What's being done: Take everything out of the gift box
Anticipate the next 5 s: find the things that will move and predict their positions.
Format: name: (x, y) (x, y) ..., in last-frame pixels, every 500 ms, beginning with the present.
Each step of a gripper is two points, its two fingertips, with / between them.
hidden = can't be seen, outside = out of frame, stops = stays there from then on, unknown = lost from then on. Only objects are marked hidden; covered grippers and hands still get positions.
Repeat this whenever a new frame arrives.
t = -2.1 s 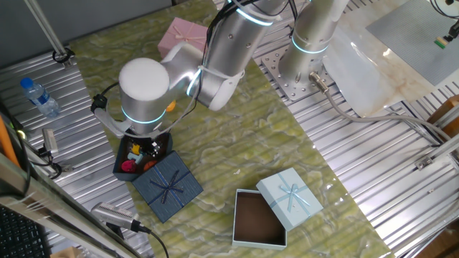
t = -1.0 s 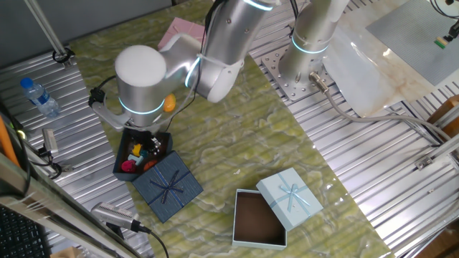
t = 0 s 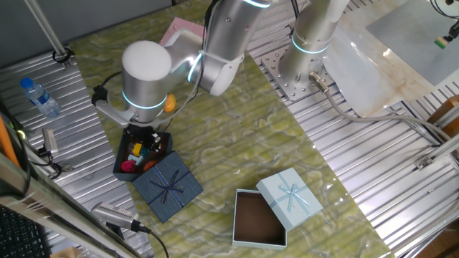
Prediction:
gripper: (149, 149)/(134, 139) (150, 151)/(132, 139) (151, 151)/(131, 138) (149, 151)/(133, 141) (149, 152)/(134, 142) (151, 159)/(137, 149) (150, 158)/(137, 145) (144, 145)/(134, 137) (147, 152)/(138, 145) (144, 147)/(138, 141) (144, 145)/(139, 141)

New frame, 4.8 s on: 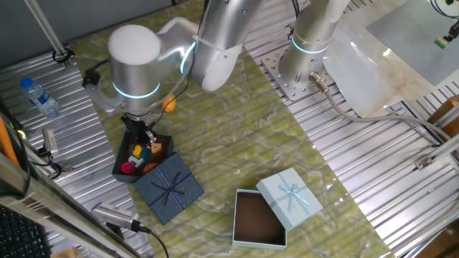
gripper: (144, 145)/(139, 141) (145, 144)/(140, 140) (146, 144)/(141, 139) (146, 147)/(139, 138) (144, 144)/(141, 140) (144, 147)/(141, 140) (139, 154)/(137, 143) stops

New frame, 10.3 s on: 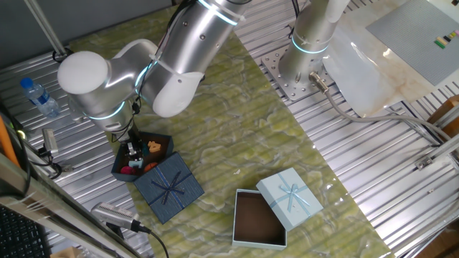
teal toy block: (144, 150) (144, 150) (144, 150) (144, 150) (144, 150) (144, 150) (144, 149) (145, 148) (145, 144) (146, 138) (148, 129)
gripper: (141, 156)/(138, 140) (140, 155)/(138, 144) (140, 155)/(137, 144) (140, 155)/(137, 144) (140, 155)/(137, 144) (140, 153)/(138, 146) (140, 153)/(138, 146) (140, 152)/(138, 144) (141, 147)/(139, 139) (143, 140)/(141, 132) (143, 130)/(141, 123)

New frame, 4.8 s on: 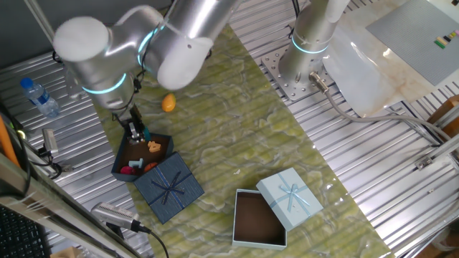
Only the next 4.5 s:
yellow toy block: hidden (144, 123) (153, 116) (160, 112) (165, 113) (170, 117) (172, 120) stops
teal toy block: (146, 134) (151, 120) (159, 114) (166, 110) (170, 111) (176, 115) (179, 117) stops
gripper: (142, 135)/(140, 128) (146, 121)/(143, 114) (154, 112)/(151, 105) (162, 110)/(159, 103) (166, 112)/(163, 106) (173, 115)/(169, 108) (175, 119)/(172, 112) stops

